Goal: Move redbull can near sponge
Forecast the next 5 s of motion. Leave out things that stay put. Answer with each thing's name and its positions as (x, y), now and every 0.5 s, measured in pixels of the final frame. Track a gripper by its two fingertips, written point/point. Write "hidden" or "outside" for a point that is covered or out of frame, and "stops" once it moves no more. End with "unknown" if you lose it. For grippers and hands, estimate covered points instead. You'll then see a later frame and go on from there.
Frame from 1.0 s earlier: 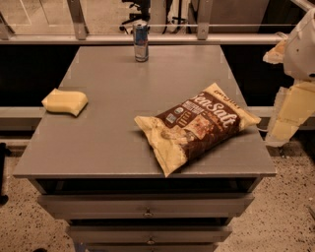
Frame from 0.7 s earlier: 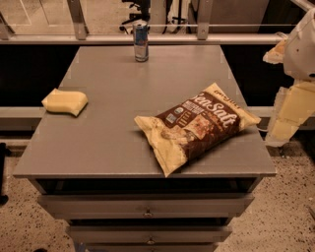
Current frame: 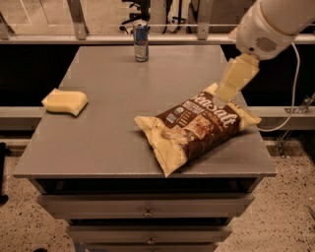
Red Bull can: (141, 41) (141, 41) (141, 41) (141, 41) (141, 41) (141, 41) (141, 41) (141, 41) (140, 41) (139, 39) (130, 43)
robot gripper: (219, 103)/(229, 36) (189, 82)/(212, 30) (184, 79)/(209, 31) (159, 65)/(188, 27) (137, 54)/(165, 25) (122, 47)/(150, 24) (116, 45)/(143, 24) (119, 42)/(141, 26) (127, 37)/(139, 31) (126, 36)/(138, 29) (117, 39)/(128, 31)

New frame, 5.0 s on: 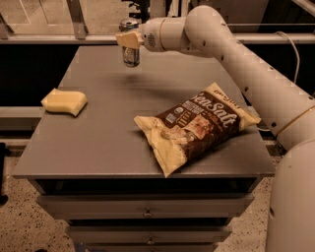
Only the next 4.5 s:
Red Bull can: (130, 43) (111, 49) (96, 54) (87, 60) (86, 65) (85, 70) (83, 74) (82, 77) stops
robot gripper: (117, 39)/(128, 31) (96, 45)/(108, 36) (79, 50)/(92, 41) (69, 56)/(82, 46) (69, 62)/(82, 52) (68, 67)/(80, 57) (66, 71)/(79, 60) (63, 76)/(82, 60) (58, 89)/(95, 54) (83, 88)/(119, 55)

